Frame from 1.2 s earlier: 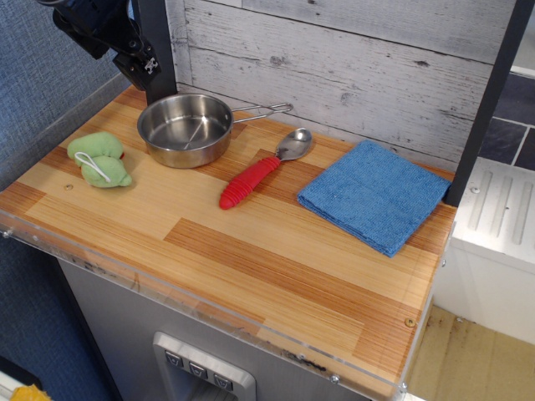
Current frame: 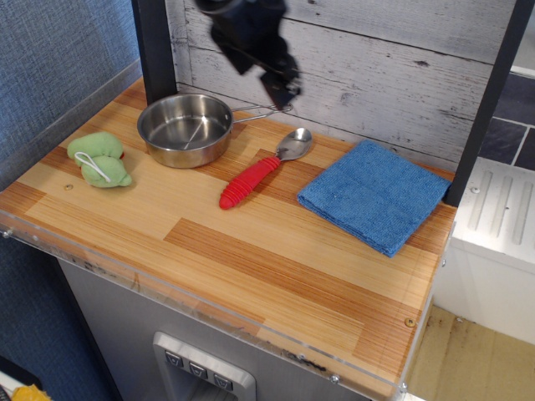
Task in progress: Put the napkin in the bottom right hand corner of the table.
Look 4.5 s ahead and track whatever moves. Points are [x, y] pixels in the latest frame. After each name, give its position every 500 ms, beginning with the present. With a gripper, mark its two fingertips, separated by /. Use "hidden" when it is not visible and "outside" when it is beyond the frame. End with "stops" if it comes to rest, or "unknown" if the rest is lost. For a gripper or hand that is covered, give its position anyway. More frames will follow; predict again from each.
blue folded napkin: [374, 196] [374, 196] [374, 196] [372, 198] [367, 200] [344, 223] [311, 262] [298, 277] [295, 273] [293, 271]
black robot gripper: [281, 109]/[241, 74] [319, 146]/[287, 109] [358, 184]/[333, 145] [368, 206]/[348, 165] [361, 218]/[343, 175] [337, 245]/[318, 200] [305, 285]/[285, 236] [292, 297]/[270, 246] [293, 267]/[269, 213] [300, 216]/[272, 160]

